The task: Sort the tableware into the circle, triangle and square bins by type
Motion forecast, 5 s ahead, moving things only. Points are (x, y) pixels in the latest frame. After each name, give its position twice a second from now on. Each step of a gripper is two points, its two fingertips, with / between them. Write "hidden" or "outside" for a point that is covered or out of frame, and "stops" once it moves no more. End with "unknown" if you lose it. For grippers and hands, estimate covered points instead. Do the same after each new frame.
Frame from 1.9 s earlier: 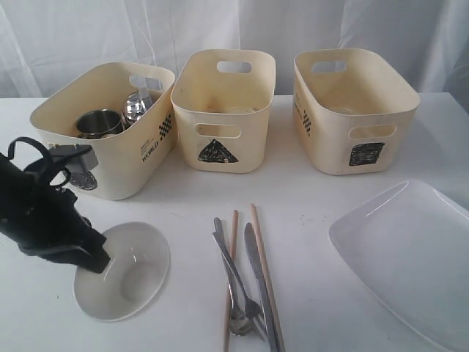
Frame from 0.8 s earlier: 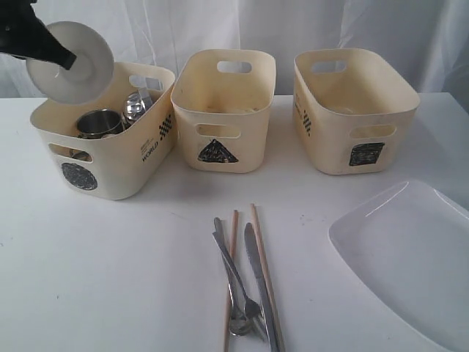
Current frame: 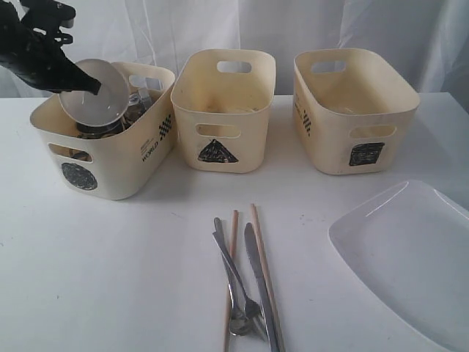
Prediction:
white bowl: (94, 93) (98, 98) (93, 109) stops
robot's left gripper: (74, 83)/(79, 84) (79, 88)/(84, 89) (62, 76)/(95, 81) (23, 19)/(43, 20) outside outside outside outside outside outside outside

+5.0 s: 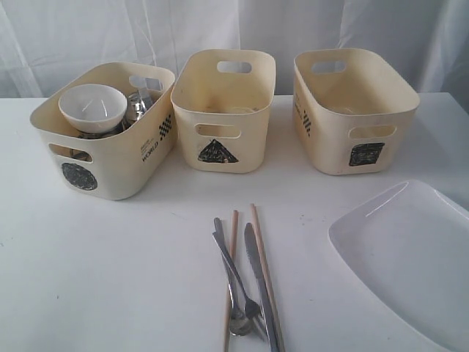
robot's right gripper: outside outside outside outside outside outside outside outside (417, 58)/outside outside (381, 151)/(419, 145)

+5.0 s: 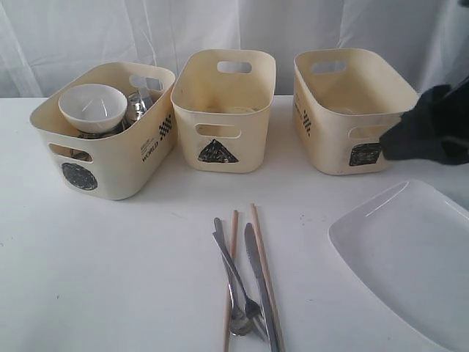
metal fork: (243, 291) (243, 291) (243, 291) (243, 291) (243, 291) (243, 291) (243, 291) (243, 291) (243, 291) (244, 287) (237, 270)
metal table knife: (262, 286) (262, 286) (262, 286) (262, 286) (262, 286) (262, 286) (262, 286) (262, 286) (262, 286) (267, 281) (267, 274)
robot's right gripper: (381, 151)/(419, 145) (290, 240)/(323, 218) (232, 255)/(263, 229) (214, 260)/(243, 235) (212, 267)/(240, 242) (212, 270)/(239, 246) (212, 269)/(237, 247) (212, 274)/(237, 251) (213, 276)/(236, 256) (221, 269)/(229, 262) (215, 253)/(221, 248)

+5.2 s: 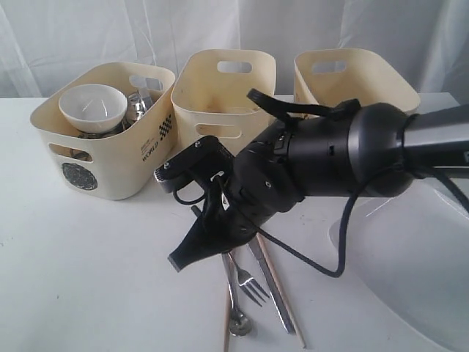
metal fork: (233, 261) (202, 193) (188, 95) (207, 53) (233, 49) (235, 52) (226, 89) (217, 100) (210, 86) stops
robot's right gripper: (211, 240)/(217, 235) (184, 180)/(191, 176) (168, 57)/(174, 53) (201, 21)/(207, 18) (227, 36)/(233, 33) (225, 33)/(230, 31) (221, 48)/(228, 46) (215, 50)/(235, 44) (246, 63)/(269, 56) (239, 169)/(261, 161) (268, 240)/(290, 231)

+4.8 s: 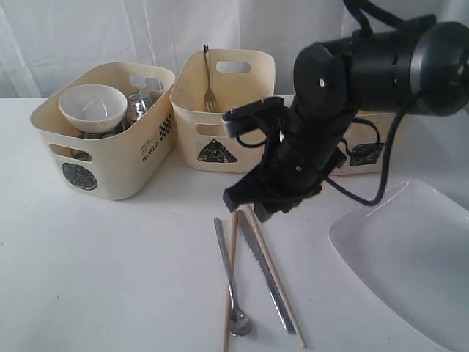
metal spoon: (232, 287) (232, 287) (232, 287) (232, 287) (232, 287) (232, 287) (232, 287) (231, 286) (229, 278) (218, 241) (223, 151)
robot's right gripper: (257, 216)/(279, 206) (272, 252)/(294, 244) (225, 271)/(248, 261) (220, 267)/(242, 258) (224, 289)/(245, 280) (224, 291)/(244, 283) (223, 289)/(243, 280) (223, 291)/(242, 283) (229, 284)/(231, 283) (218, 250)/(221, 250) (200, 115)/(202, 114)

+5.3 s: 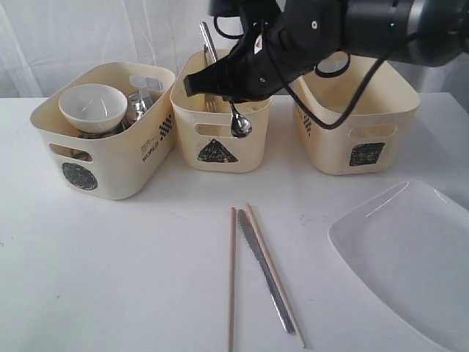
metal spoon: (226, 89) (215, 56) (224, 49) (233, 52) (237, 72) (237, 111) hidden hidden hidden hidden hidden
robot's right gripper: (223, 96)/(225, 96) (213, 63)/(215, 63) (226, 53)/(228, 53) (234, 54)/(236, 53) (235, 69)/(236, 69) (225, 74)/(247, 71) (243, 99)/(262, 96) (248, 188)/(267, 183) (213, 240)/(235, 234) (225, 254)/(247, 250) (221, 272)/(243, 267)

